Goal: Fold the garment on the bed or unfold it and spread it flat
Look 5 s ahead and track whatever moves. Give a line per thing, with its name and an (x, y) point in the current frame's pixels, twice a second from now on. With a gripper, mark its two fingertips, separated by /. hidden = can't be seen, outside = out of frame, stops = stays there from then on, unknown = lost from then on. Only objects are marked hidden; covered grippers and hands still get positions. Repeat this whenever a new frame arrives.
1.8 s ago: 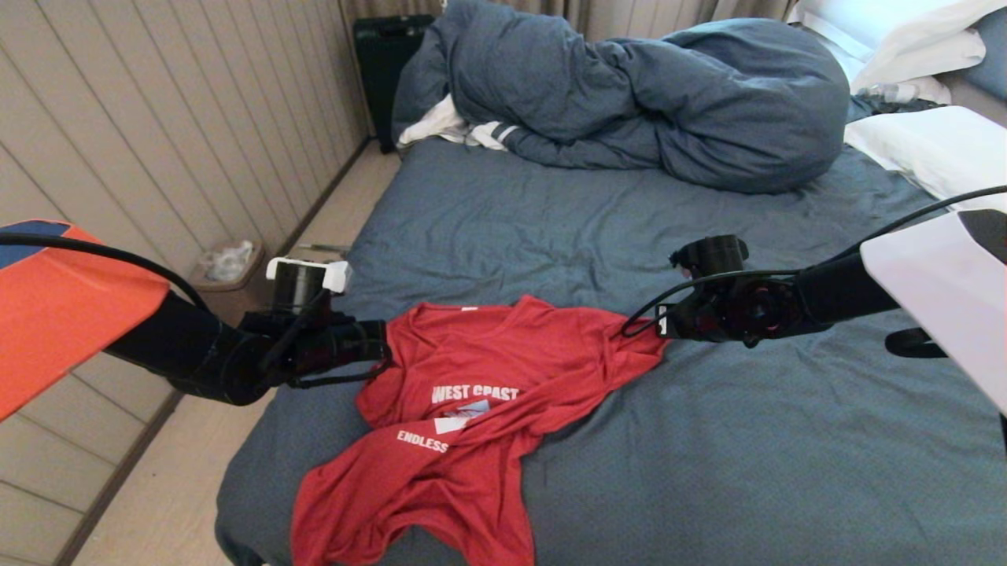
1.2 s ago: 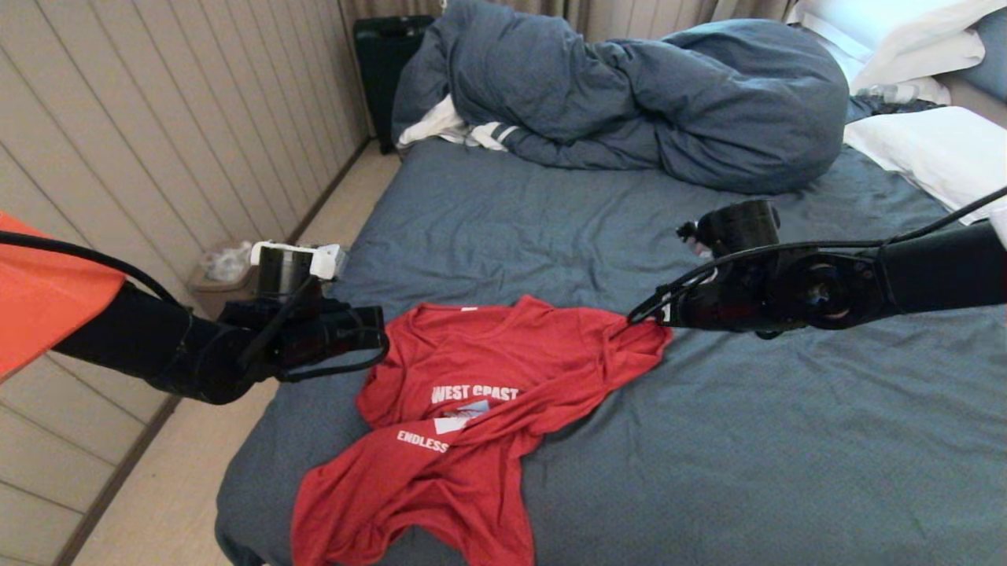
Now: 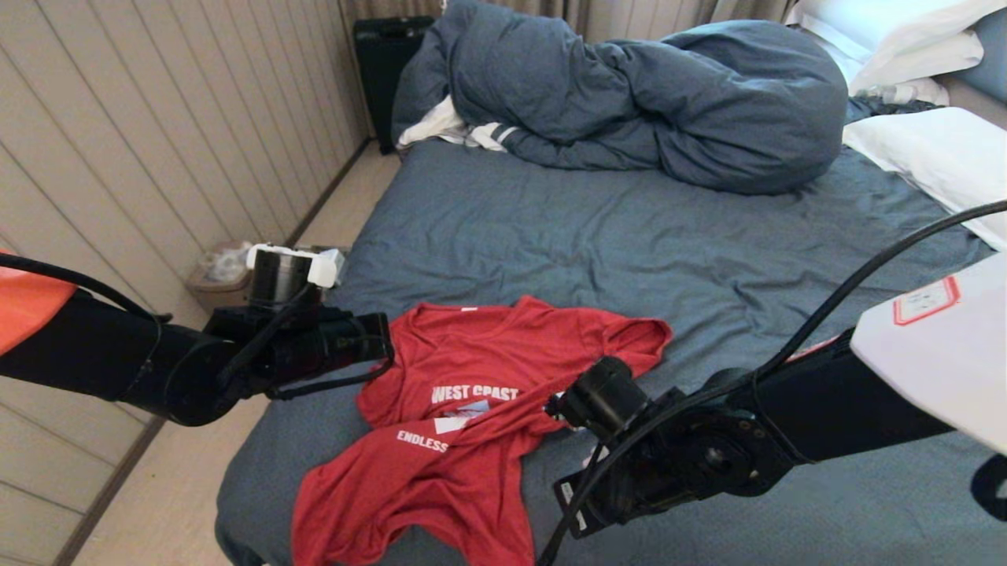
red printed T-shirt: (469, 424) (469, 424) (469, 424) (469, 424) (469, 426) (474, 429) (483, 434) (492, 438) (499, 443) stops
robot's right gripper: (571, 509)/(574, 508) (533, 558)/(574, 532) outside/(557, 538) outside/(551, 527) (503, 564)/(536, 542) (536, 555)/(538, 554) outside outside outside outside outside

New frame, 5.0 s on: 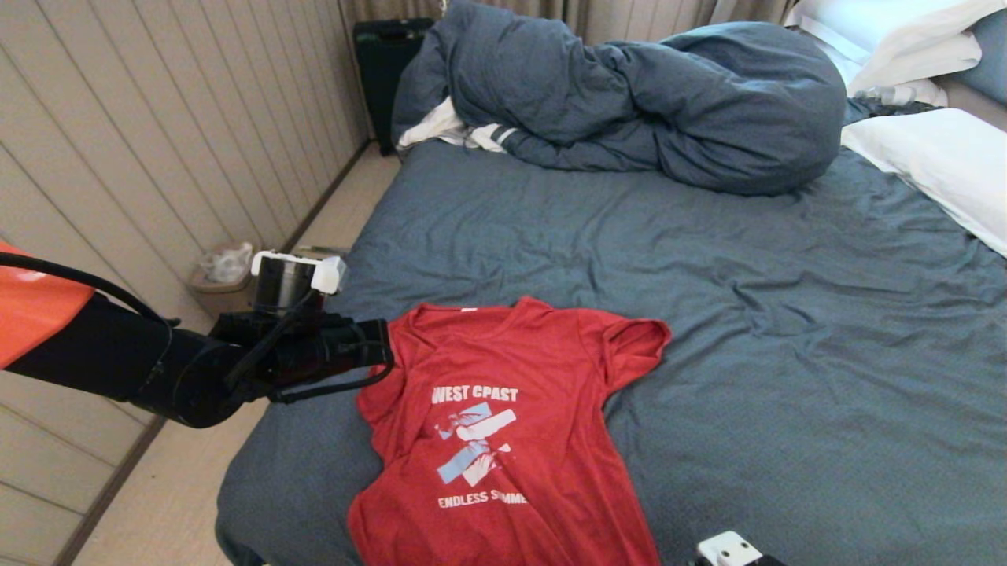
red printed T-shirt: (499, 445) (499, 445) (499, 445) (499, 445) (499, 445) (499, 445) (497, 443) (493, 439) (487, 434) stops
robot's left gripper: (383, 338)/(384, 338) (391, 314)/(392, 314) (410, 316)/(415, 316) (385, 326)/(420, 328) (361, 328)/(406, 331) (370, 334)/(409, 338) (389, 320)/(390, 320) (372, 289)/(373, 289) (371, 270)/(372, 270) (364, 272)/(366, 272) (356, 273)/(360, 273)
robot's right gripper: outside (644, 467)/(647, 466) (642, 356)/(644, 356) (639, 355)/(641, 355) (636, 361)/(638, 361) (639, 364)/(641, 364) (639, 362)/(641, 362) (637, 364)/(639, 364) (634, 369)/(636, 369) (629, 360)/(631, 360) (629, 361)/(631, 361)

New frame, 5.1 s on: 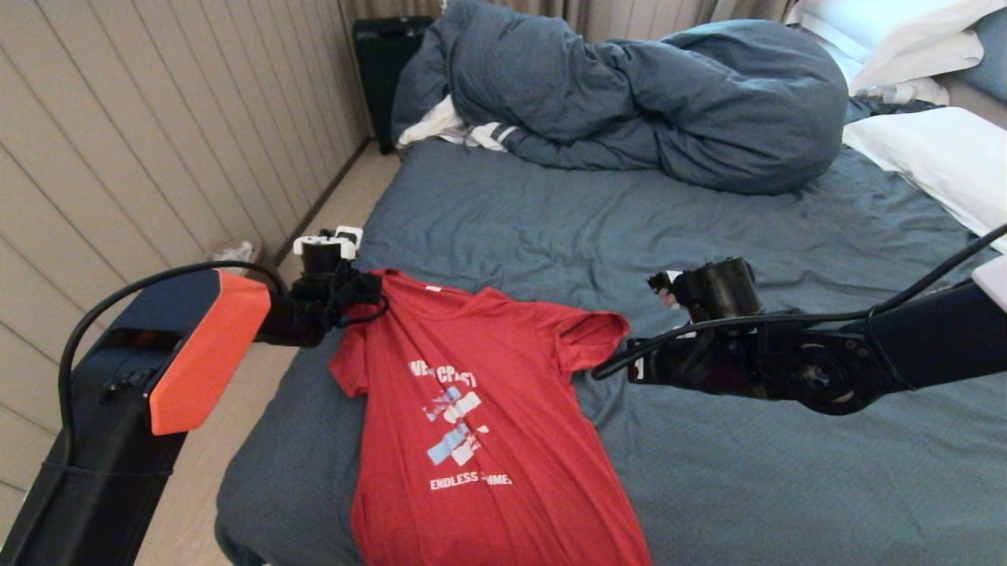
robot's left gripper: (353, 273)/(363, 274) (338, 269)/(374, 273) (322, 282)/(354, 285) (289, 321)/(290, 321) (292, 329)/(293, 329) (306, 344)/(325, 340) (318, 369)/(361, 361) (324, 376)/(376, 366) (338, 376)/(375, 369) (342, 347)/(344, 347) (308, 321)/(310, 321)
robot's right gripper: (630, 361)/(632, 361) (630, 361)/(632, 361) (629, 357)/(631, 357) (658, 347)/(660, 347) (751, 371)/(754, 371) (769, 376)/(772, 376) (768, 375)/(770, 375) (765, 375)/(768, 375) (762, 373)/(765, 373) stops

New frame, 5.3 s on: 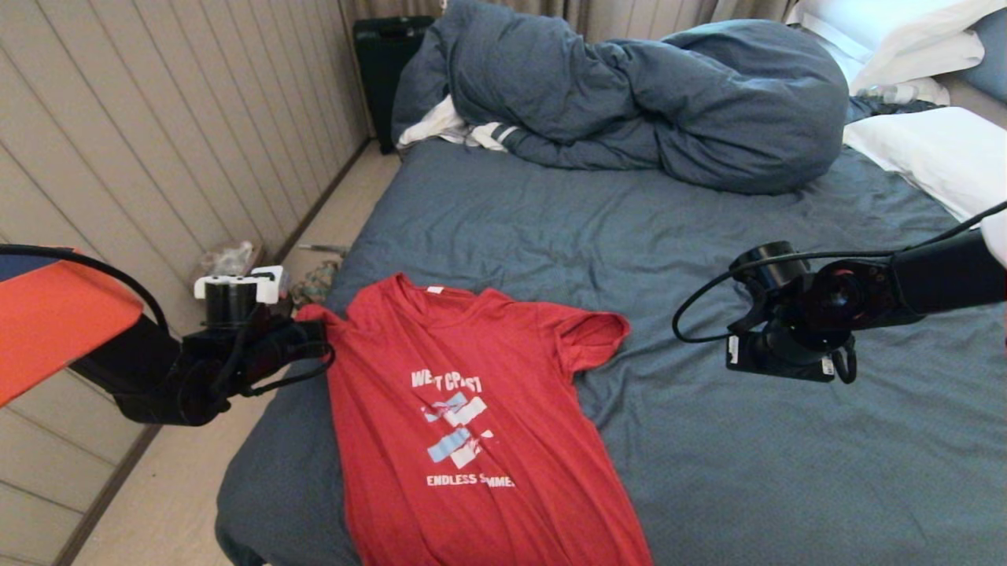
robot's left gripper: (310, 328)/(312, 328) (299, 329)/(322, 327) (260, 315)/(309, 310) (259, 296)/(317, 286) (311, 298)/(371, 286) (326, 318)/(384, 306) (330, 324)/(388, 313) stops
robot's right gripper: (755, 368)/(757, 369) (753, 369)/(755, 370) (738, 348)/(741, 349) (667, 290)/(669, 291) (595, 299)/(596, 299) (555, 328)/(587, 323) (539, 337)/(586, 330) (562, 341)/(564, 341) (573, 342)/(575, 342) (605, 354)/(607, 354) (622, 369)/(624, 369)

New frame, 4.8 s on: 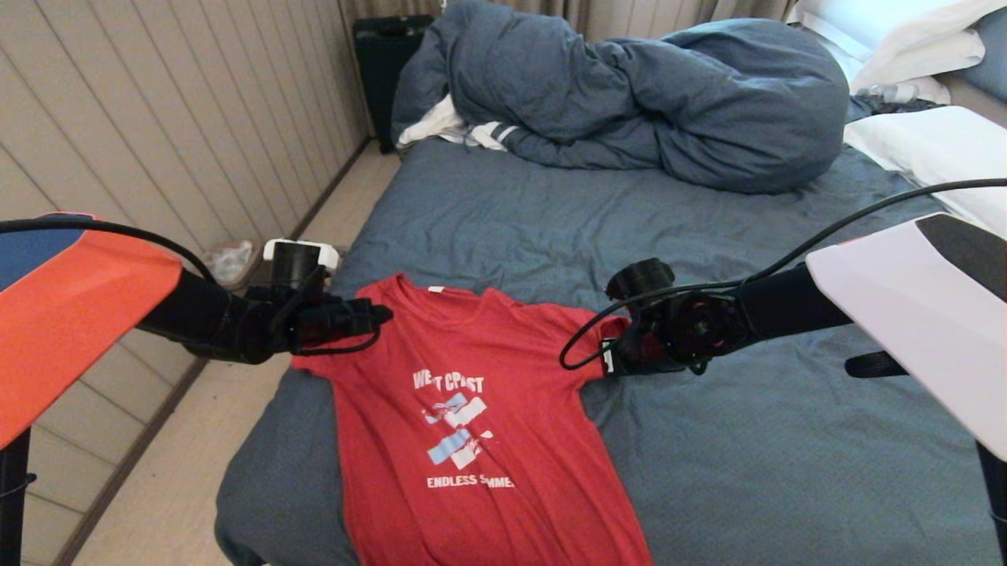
robot's left gripper: (333, 323)/(390, 312) (330, 321)/(388, 310) (313, 303)/(372, 290) (314, 278)/(372, 267) (323, 284)/(378, 273) (336, 280)/(386, 271) (377, 275)/(380, 275) (354, 350)/(355, 350) (330, 395)/(332, 395) (346, 422)/(347, 422) (337, 403)/(338, 403)
robot's right gripper: (618, 363)/(620, 363) (614, 367)/(633, 365) (611, 331)/(650, 329) (590, 277)/(592, 277) (520, 304)/(522, 304) (520, 309)/(522, 309) (529, 302)/(531, 301) (563, 304)/(565, 304) (621, 311)/(623, 311) (657, 317)/(659, 317) (654, 321)/(656, 321)

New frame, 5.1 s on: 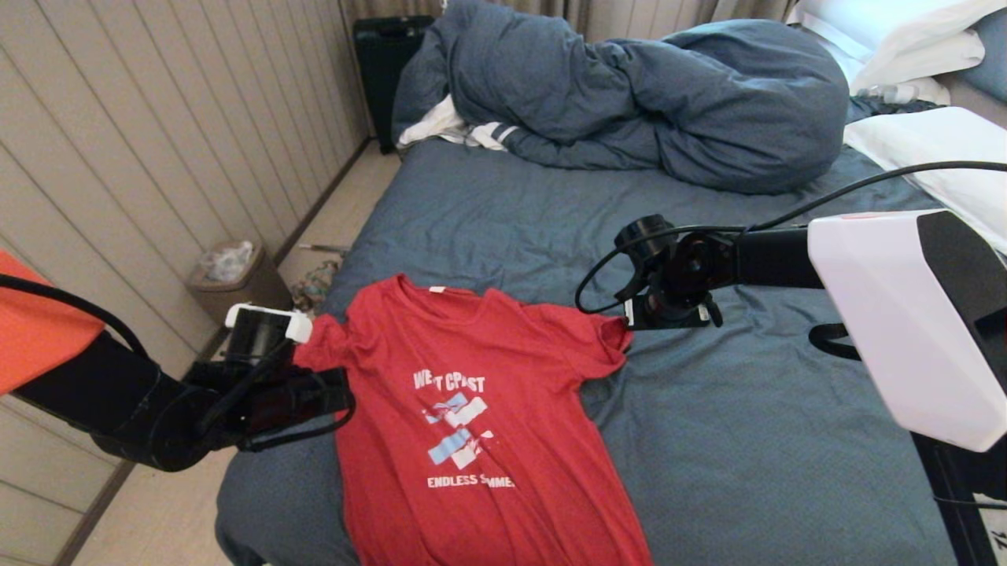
robot's left gripper: (335, 391)/(336, 391) (335, 341)/(336, 341) (301, 336)/(302, 336) (278, 310)/(279, 310) (302, 309)/(303, 309) (321, 311)/(322, 311) (324, 313)/(325, 313) (322, 311)/(323, 311) (281, 290)/(282, 290) (145, 343)/(146, 343) (110, 444)/(112, 444)
robot's right gripper: (653, 321)/(655, 321) (641, 321)/(643, 321) (623, 318)/(625, 318) (617, 303)/(619, 303) (570, 285)/(571, 285) (529, 294)/(531, 294) (518, 297)/(520, 297) (515, 298)/(517, 297) (548, 247)/(550, 246) (662, 256)/(665, 256) (818, 335)/(821, 335)

